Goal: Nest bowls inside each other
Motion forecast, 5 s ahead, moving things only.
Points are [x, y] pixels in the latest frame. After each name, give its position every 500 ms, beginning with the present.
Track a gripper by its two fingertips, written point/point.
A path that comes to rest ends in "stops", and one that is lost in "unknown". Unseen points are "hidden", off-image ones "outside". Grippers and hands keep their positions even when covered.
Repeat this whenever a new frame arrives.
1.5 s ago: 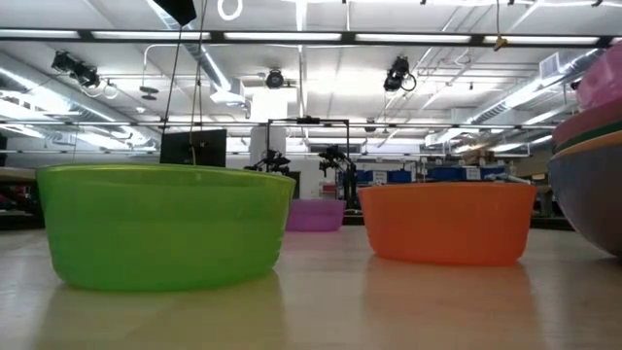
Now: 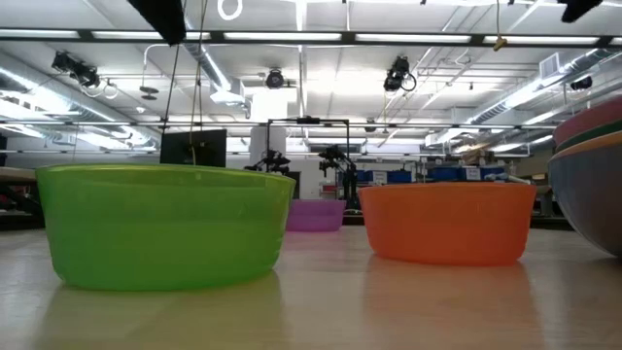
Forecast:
translucent green bowl: [166, 227] [166, 227] [166, 227] [177, 225] [203, 221] [372, 64] [507, 4] [591, 54] [613, 85] [618, 101] hidden
robot's left gripper: [176, 46]/[181, 41] [166, 154]/[170, 157] [182, 162]/[190, 158] [185, 204]/[191, 206] [205, 213]/[205, 214] [346, 60]/[346, 60] [482, 21]/[482, 21] [567, 81]/[567, 81] [568, 93]/[582, 81] [592, 72]/outside [442, 48]/[457, 31]
robot's right gripper: [572, 3]/[573, 20] [568, 9]/[569, 23] [564, 17]/[567, 29] [564, 17]/[566, 29] [563, 17]/[566, 29] [565, 20]/[567, 31] outside outside outside outside outside

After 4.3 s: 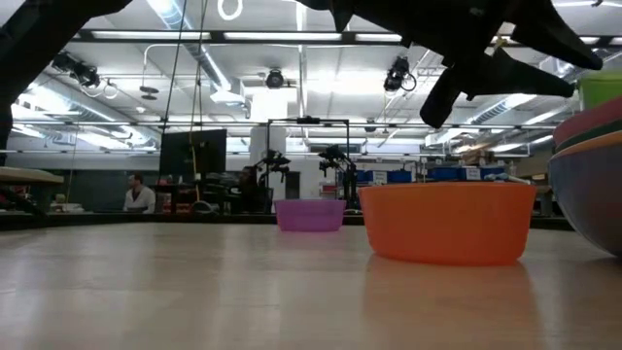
translucent purple bowl: [310, 215] [310, 215] [310, 215] [310, 215] [310, 215] [310, 215] [310, 215] [329, 178] [431, 78] [581, 10] [608, 50]
robot's left gripper: [577, 85]/[604, 60] [572, 46]/[600, 12] [315, 14]/[323, 6] outside outside outside outside outside outside outside outside
robot's right gripper: outside outside [488, 7]/[492, 17] [326, 20]/[331, 31] [291, 152]/[297, 155] [292, 174]/[301, 177] [298, 218]/[307, 217] [300, 218]/[301, 218] [389, 52]/[389, 52] outside outside

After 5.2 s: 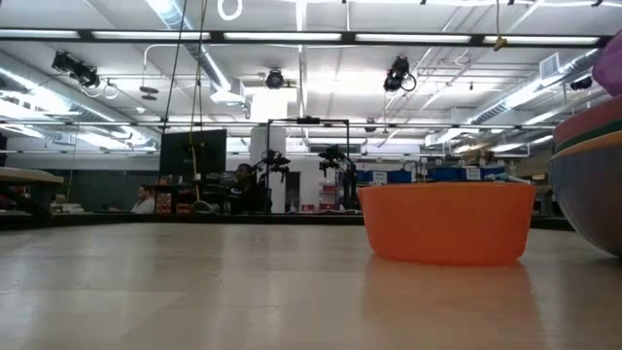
translucent purple bowl: [618, 66] [618, 75] [617, 84] [617, 93] [617, 106] stops
translucent orange bowl: [447, 223] [447, 223] [447, 223] [447, 223] [447, 223] [447, 223] [447, 223] [447, 223] [447, 223] [444, 222] [435, 204]
robot's left gripper: outside outside outside outside outside outside [326, 70]/[338, 67] [355, 168]/[371, 168] [355, 175]/[376, 170] [363, 207]/[386, 203] [383, 230]/[385, 230]
robot's right gripper: outside outside outside outside outside [597, 27]/[592, 32] outside outside outside stops

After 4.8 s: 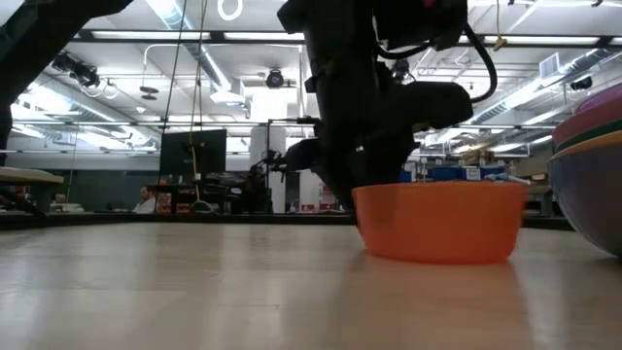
translucent orange bowl: [439, 222] [430, 178] [509, 33] [564, 41] [592, 52] [612, 60] [615, 76] [617, 92] [618, 100] stops
robot's left gripper: [369, 230]/[387, 230] [385, 192]/[385, 192] [456, 73]/[456, 73] [514, 75]/[514, 74] [544, 79]/[544, 78] [580, 68]/[580, 67] [590, 99]/[597, 94] [592, 95]/outside [507, 43]/[537, 13] [382, 72]/[398, 64] outside
robot's right gripper: outside outside outside outside outside outside outside outside outside outside outside/[474, 1]

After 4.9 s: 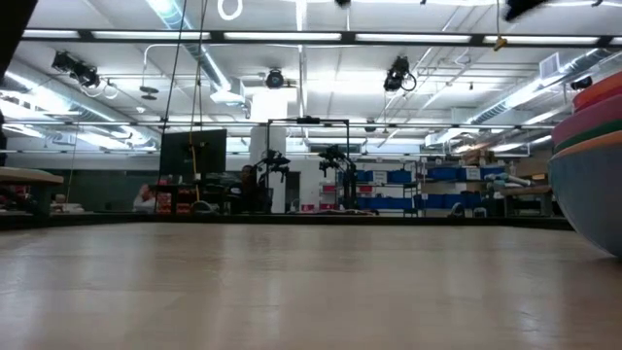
robot's left gripper: [345, 14]/[359, 5] outside outside outside outside outside outside outside outside outside [188, 11]/outside
robot's right gripper: [524, 15]/[522, 26] outside outside outside outside outside outside outside outside outside outside

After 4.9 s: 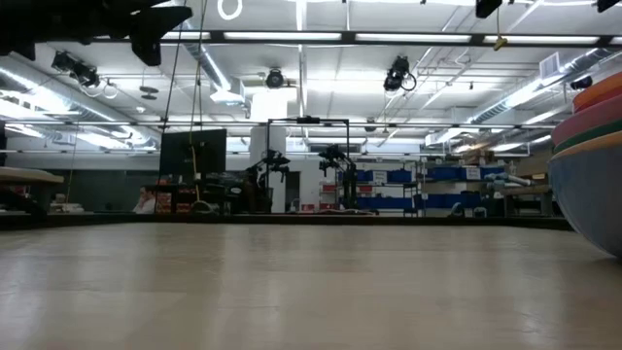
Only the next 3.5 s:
robot's left gripper: [195, 10]/outside [172, 20]/outside [165, 67]/[146, 49] [162, 80]/[140, 66] stops
robot's right gripper: outside outside [499, 47]/[488, 57] [496, 102]/[486, 110] [493, 93]/[484, 103] stops

